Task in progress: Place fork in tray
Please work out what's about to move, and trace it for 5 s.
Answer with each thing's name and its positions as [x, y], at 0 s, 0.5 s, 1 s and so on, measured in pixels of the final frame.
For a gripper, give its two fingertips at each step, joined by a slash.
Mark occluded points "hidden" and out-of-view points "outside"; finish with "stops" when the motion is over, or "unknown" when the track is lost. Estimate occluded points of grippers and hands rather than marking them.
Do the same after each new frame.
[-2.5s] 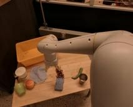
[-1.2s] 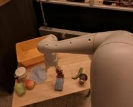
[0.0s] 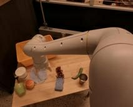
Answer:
robot's right gripper: [36, 74]/[50, 69] [15, 84]/[31, 76] [2, 84]/[18, 74] [5, 80]/[18, 72] [5, 79]/[18, 70] [4, 80]/[18, 71] [7, 84]/[21, 75] [6, 90]/[20, 79] [2, 91]/[16, 80] [1, 91]/[14, 80] [1, 90]/[14, 79]

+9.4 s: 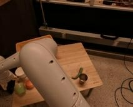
black plastic fork: [19, 83] [19, 83] [19, 83] [18, 83] [18, 83] [18, 82] [20, 82] [21, 81] [20, 81] [18, 79] [19, 74]
white paper cup: [21, 73] [21, 73] [21, 72] [21, 72] [22, 71] [22, 71] [22, 70] stops
robot's right gripper: [2, 90]/[15, 79] [4, 89]/[17, 79] [5, 87]/[18, 77] [7, 86]/[19, 77] [9, 85]/[20, 77] [9, 85]/[21, 77] [12, 84]/[19, 79] [14, 82]/[18, 80] [15, 81]/[16, 80] [13, 77]/[14, 77] [13, 72]/[14, 71]

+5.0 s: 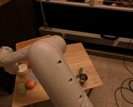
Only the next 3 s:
black plastic fork: [19, 74] [20, 65] [22, 56] [25, 55] [28, 54] [29, 54] [30, 55]
robot's right gripper: [13, 72]/[14, 71] [14, 62]/[15, 62] [18, 53]/[18, 53] [22, 51]/[23, 51] [23, 52]/[26, 50] [20, 52]/[31, 49] [20, 52]/[33, 49]

